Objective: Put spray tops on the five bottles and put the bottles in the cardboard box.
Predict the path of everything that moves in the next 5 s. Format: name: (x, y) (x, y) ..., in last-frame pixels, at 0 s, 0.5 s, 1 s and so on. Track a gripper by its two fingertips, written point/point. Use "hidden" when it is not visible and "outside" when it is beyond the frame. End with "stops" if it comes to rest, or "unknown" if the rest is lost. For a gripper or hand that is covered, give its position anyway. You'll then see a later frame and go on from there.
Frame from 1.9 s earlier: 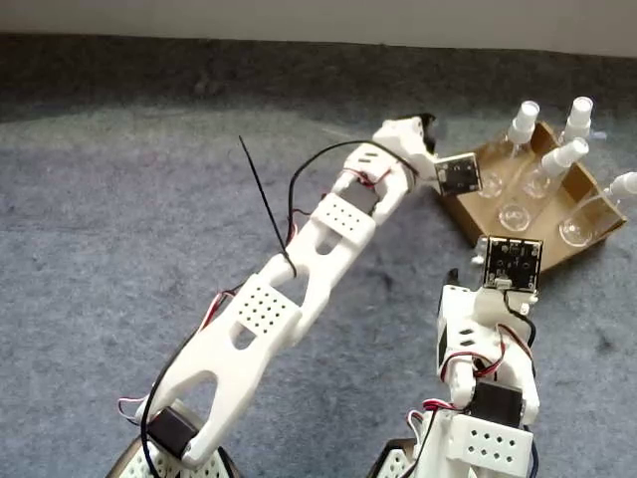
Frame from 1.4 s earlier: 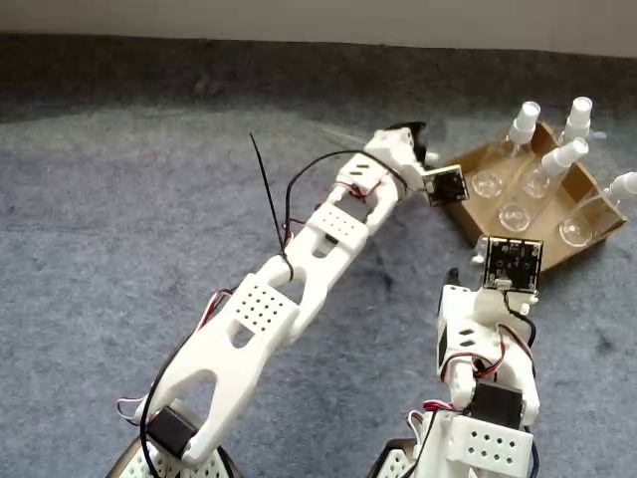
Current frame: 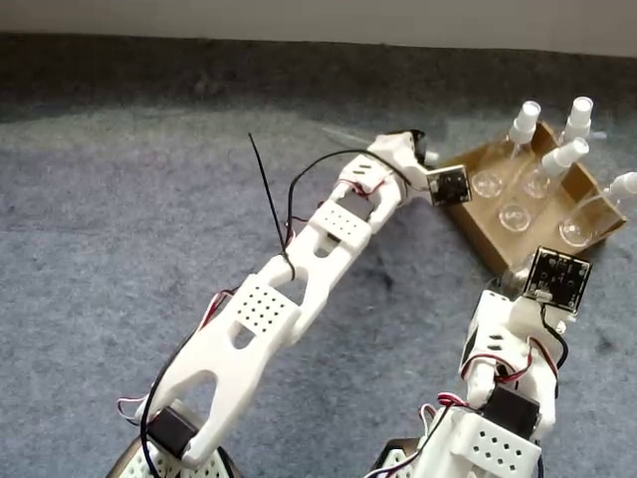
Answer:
clear plastic bottle: (527, 281) (527, 281) (527, 281) (503, 278) (472, 274) (439, 274) (406, 284) (390, 285) (383, 283) stops
left gripper: (423, 133)/(419, 162) (406, 153)/(405, 181) (390, 173)/(391, 200) (350, 148)/(359, 172) (305, 111)/(323, 133) (238, 82)/(261, 101) (147, 68)/(173, 84) (95, 71)/(125, 82) (75, 93)/(108, 102) (89, 141)/(124, 149) (104, 189)/(139, 197)
right gripper: (499, 276)/(550, 285) (499, 276)/(550, 285) (499, 276)/(550, 285) (476, 276)/(527, 280) (448, 275)/(497, 274) (416, 278)/(465, 272) (383, 284)/(430, 275) (368, 283)/(416, 272) (363, 262)/(410, 250) (368, 215)/(410, 204) (373, 167)/(410, 157)

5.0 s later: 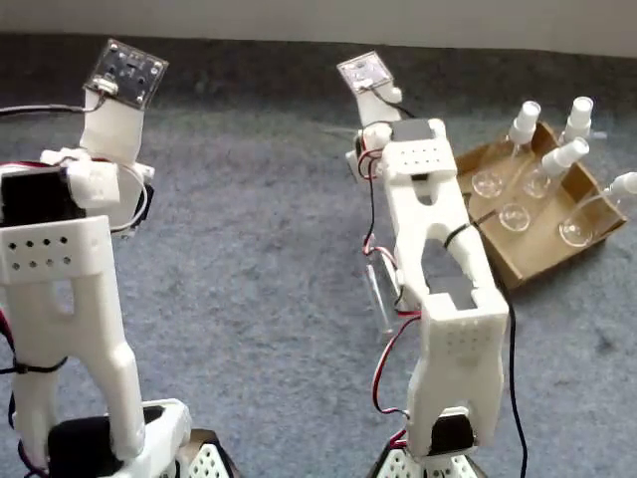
white spray top with tube: (396, 146) (396, 146) (391, 133) (380, 138) (350, 140) (319, 132) (297, 110) (288, 202) (289, 250) stops
left gripper: (104, 189)/(139, 197) (142, 258)/(174, 267) (162, 270)/(193, 279) (164, 272)/(195, 281) (159, 271)/(190, 280) (154, 270)/(185, 278) (151, 269)/(182, 276) (145, 268)/(176, 275) stops
right gripper: (373, 167)/(410, 157) (389, 159)/(428, 146) (394, 165)/(416, 157) (383, 170)/(404, 162) (355, 172)/(376, 163) (326, 165)/(347, 155) (308, 149)/(331, 138) (298, 233)/(319, 219) (297, 274)/(317, 259) (311, 275)/(338, 258) (347, 277)/(383, 257)

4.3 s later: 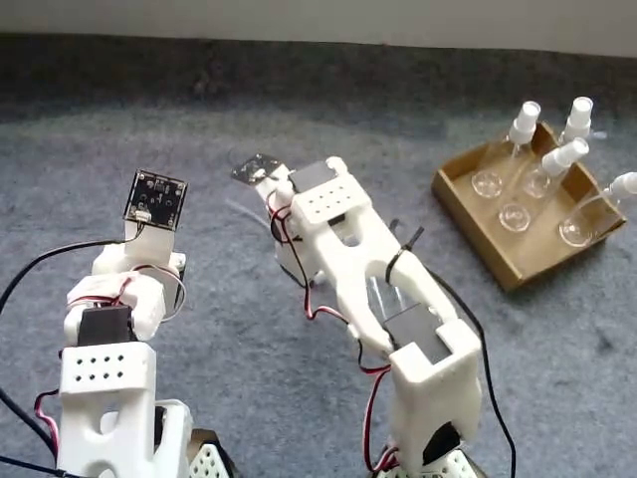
right gripper: (297, 275)/(320, 259) (333, 276)/(365, 257) (369, 278)/(411, 256) (397, 277)/(443, 255) (413, 273)/(456, 256) (429, 268)/(468, 257) (426, 262)/(468, 252) (393, 261)/(442, 250) (365, 271)/(415, 258) (356, 271)/(403, 260) (356, 273)/(396, 263)

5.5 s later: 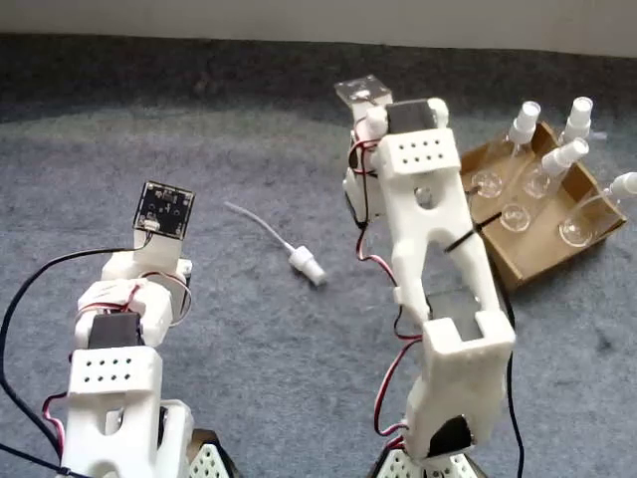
white spray top with tube: (288, 248) (288, 248) (288, 248) (288, 248) (288, 248) (288, 248) (288, 248) (288, 248) (277, 249) (267, 251) hidden
clear plastic bottle: (408, 246) (429, 272) (434, 288) (435, 287) (445, 281) (445, 285) (445, 285) (445, 285) (442, 285) (439, 285) (433, 285)
left gripper: (150, 273)/(181, 280) (145, 272)/(176, 278) (161, 247)/(179, 254) (189, 244)/(205, 263) (225, 243)/(235, 273) (277, 244)/(277, 282) (301, 249)/(290, 297) (309, 243)/(297, 277) (304, 247)/(295, 272) (299, 251)/(293, 268) (310, 199)/(324, 215)
right gripper: (374, 224)/(419, 215) (398, 271)/(451, 261) (402, 298)/(459, 286) (403, 285)/(460, 277) (416, 275)/(470, 271) (415, 280)/(469, 277) (415, 280)/(469, 277) (415, 280)/(469, 277) (412, 280)/(466, 277) (409, 281)/(463, 277) (404, 281)/(457, 277)

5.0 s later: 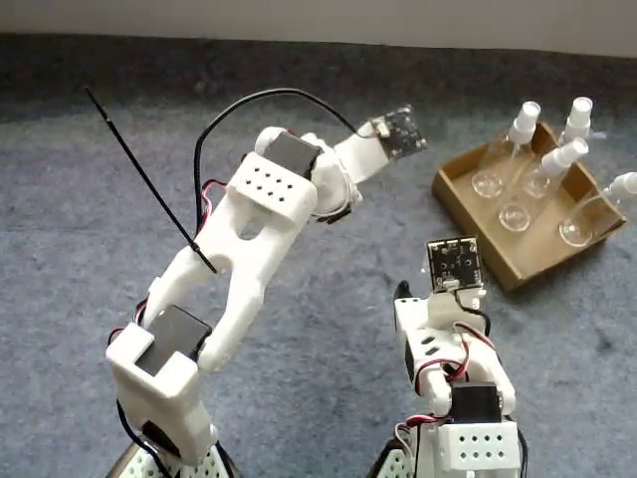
white spray top with tube: hidden (263, 193) (242, 170) (220, 147) (246, 150) (308, 160) (325, 165) (334, 175) (339, 206) (337, 225) (330, 239)
clear plastic bottle: (433, 285) (435, 260) (394, 255) (353, 250) (340, 252) (337, 258) stops
left gripper: (310, 199)/(324, 215) (276, 155)/(297, 164) (237, 121)/(271, 129) (198, 87)/(245, 94) (220, 97)/(270, 104) (287, 117)/(331, 129) (312, 123)/(351, 139) (325, 134)/(360, 151) (333, 173)/(364, 189) (331, 195)/(360, 211) (327, 212)/(355, 227)
right gripper: (404, 281)/(457, 277) (406, 254)/(460, 250) (366, 248)/(416, 234) (326, 241)/(372, 217) (313, 244)/(359, 218) (311, 250)/(356, 224) stops

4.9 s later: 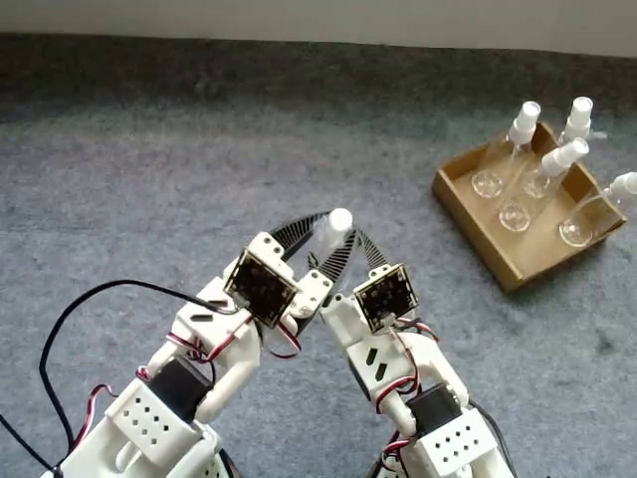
white spray top with tube: (329, 240) (331, 235) (331, 238) (336, 227) (336, 231) (336, 233) (338, 229) (341, 227) (384, 218) (481, 198) (547, 191)
clear plastic bottle: (336, 259) (336, 259) (336, 259) (336, 259) (336, 259) (336, 259) (336, 259) (339, 258) (378, 249) (466, 230) (526, 222)
left gripper: (328, 213)/(356, 228) (320, 208)/(348, 222) (318, 212)/(347, 227) (329, 200)/(357, 215) (327, 206)/(358, 224) (325, 210)/(358, 231) (311, 218)/(346, 241) (268, 237)/(294, 253) (225, 249)/(239, 254) (211, 267)/(224, 270) (169, 279)/(182, 280)
right gripper: (311, 251)/(355, 225) (311, 251)/(353, 224) (310, 252)/(352, 226) (311, 251)/(355, 226) (311, 251)/(355, 226) (311, 251)/(355, 226) (311, 251)/(355, 226) (313, 250)/(359, 225) (351, 237)/(402, 219) (438, 211)/(499, 207) (498, 196)/(561, 202)

